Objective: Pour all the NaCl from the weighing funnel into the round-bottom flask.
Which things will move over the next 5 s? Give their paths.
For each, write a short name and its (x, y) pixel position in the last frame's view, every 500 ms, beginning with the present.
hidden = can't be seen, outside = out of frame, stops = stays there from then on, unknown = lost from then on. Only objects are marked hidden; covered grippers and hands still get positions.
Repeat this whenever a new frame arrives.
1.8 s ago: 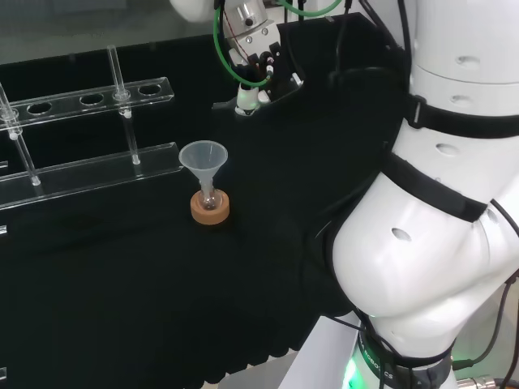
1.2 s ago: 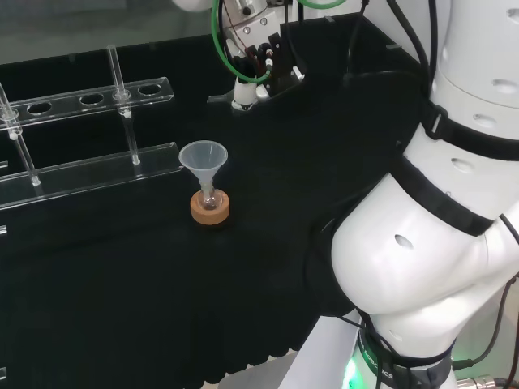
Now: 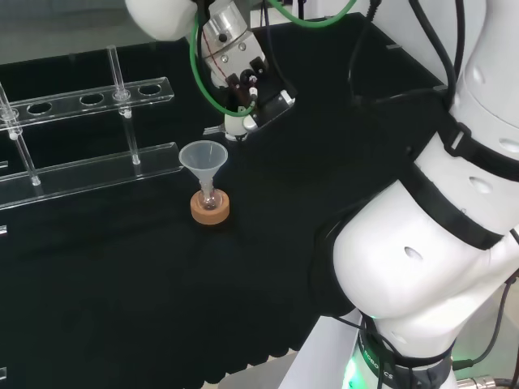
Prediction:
clear glass weighing funnel: (227, 129) (229, 136) (228, 138) (226, 140) (227, 141) (228, 141) (227, 143) stops

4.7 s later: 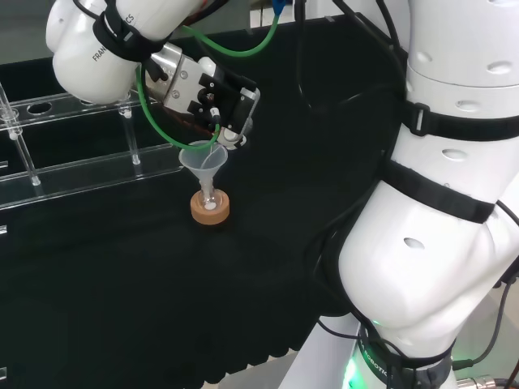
clear glass weighing funnel: (225, 143) (224, 144) (222, 144) (220, 144) (220, 143) (218, 143) (217, 143) (215, 143) (215, 141) (215, 139) (215, 136)
robot's hand: (241, 128) (240, 128) (237, 127) (236, 124) (236, 122) (235, 120) (233, 119) stops

